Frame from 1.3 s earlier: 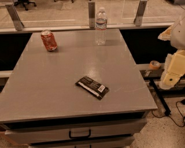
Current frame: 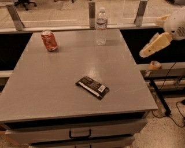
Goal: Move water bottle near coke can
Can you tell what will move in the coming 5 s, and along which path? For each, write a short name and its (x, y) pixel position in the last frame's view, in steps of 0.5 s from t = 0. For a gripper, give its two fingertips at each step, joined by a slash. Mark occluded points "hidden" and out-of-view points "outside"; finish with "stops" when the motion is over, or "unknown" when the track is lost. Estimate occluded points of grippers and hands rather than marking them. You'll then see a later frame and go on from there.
clear plastic water bottle: (101, 27) (101, 27) (101, 27) (101, 27) (101, 27) (101, 27) (101, 27) (92, 19) (90, 17) (86, 19) (78, 21)
robot gripper with yellow fingers: (141, 55)/(155, 21) (130, 46)/(148, 20) (129, 45)/(148, 18) (116, 40)/(135, 19) (104, 36)/(122, 20) (96, 34)/(110, 20) (94, 31)/(99, 24) (87, 21)/(91, 15) (85, 19)/(89, 13) (81, 21)/(85, 14) (73, 23)/(77, 17)

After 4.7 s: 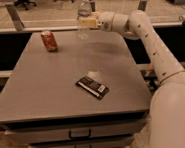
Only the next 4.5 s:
clear plastic water bottle: (84, 19) (75, 22) (67, 25) (62, 27) (61, 30) (61, 32) (63, 32) (74, 36) (78, 36) (78, 34)
robot gripper with yellow fingers: (79, 21)/(84, 15) (70, 23)/(75, 18) (63, 26)/(67, 20) (57, 29)/(61, 22) (55, 32)/(60, 24) (57, 36)/(63, 24) (61, 41)/(69, 22) (76, 40)/(91, 21) (85, 40)/(104, 22) (89, 41)/(110, 23)

